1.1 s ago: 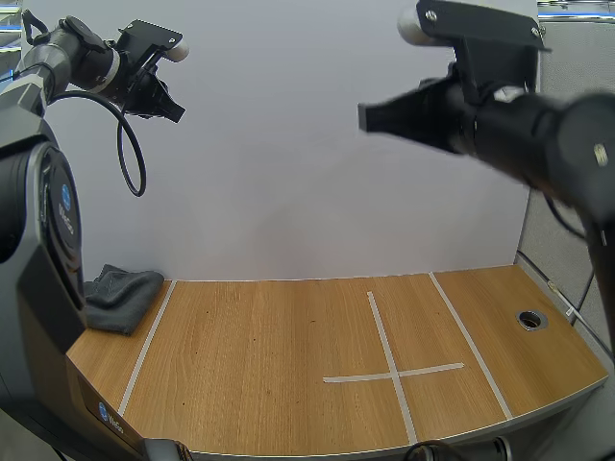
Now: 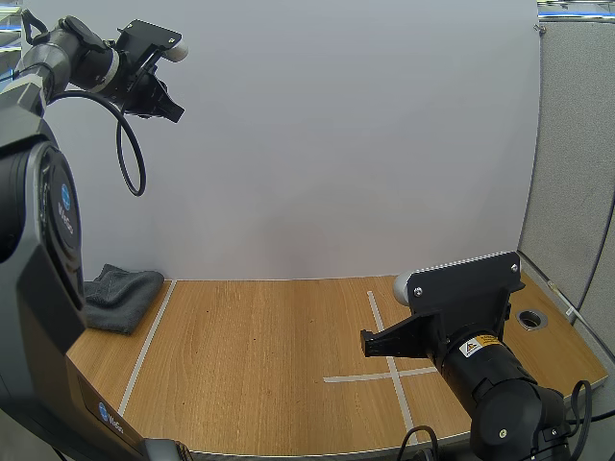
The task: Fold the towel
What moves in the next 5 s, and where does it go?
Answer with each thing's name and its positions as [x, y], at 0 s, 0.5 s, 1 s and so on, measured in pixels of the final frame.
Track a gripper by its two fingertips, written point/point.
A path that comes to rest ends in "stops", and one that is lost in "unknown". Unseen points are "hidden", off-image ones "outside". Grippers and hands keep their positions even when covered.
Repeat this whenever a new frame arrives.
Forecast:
left gripper: [182, 113]/[144, 104] [181, 110]/[114, 110] [175, 165]/[83, 170] [174, 232]/[57, 241] [184, 274]/[48, 285] [200, 313]/[65, 318] [218, 354]/[85, 352] [222, 364]/[91, 356] [228, 378]/[97, 359] stops
right gripper: [364, 338]/[505, 308] [364, 338]/[505, 308] [364, 338]/[505, 308] [364, 338]/[505, 308] [364, 338]/[505, 308] [364, 338]/[505, 308] [364, 338]/[505, 308] [364, 338]/[505, 308] [364, 338]/[505, 308] [364, 338]/[505, 308] [355, 346]/[493, 309]

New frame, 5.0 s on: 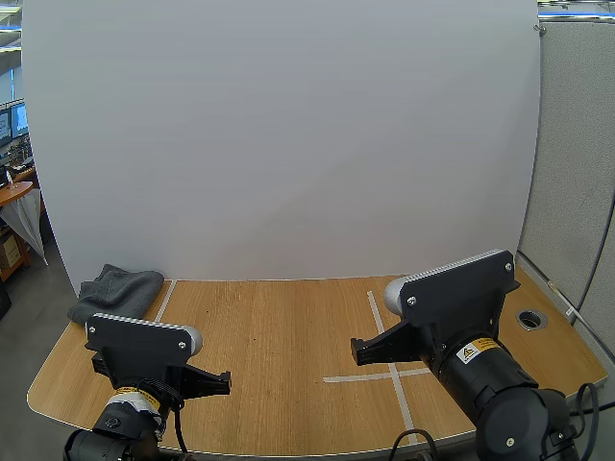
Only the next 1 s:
right gripper: [355, 346]/[493, 309] [357, 360]/[491, 321] [368, 377]/[497, 355]

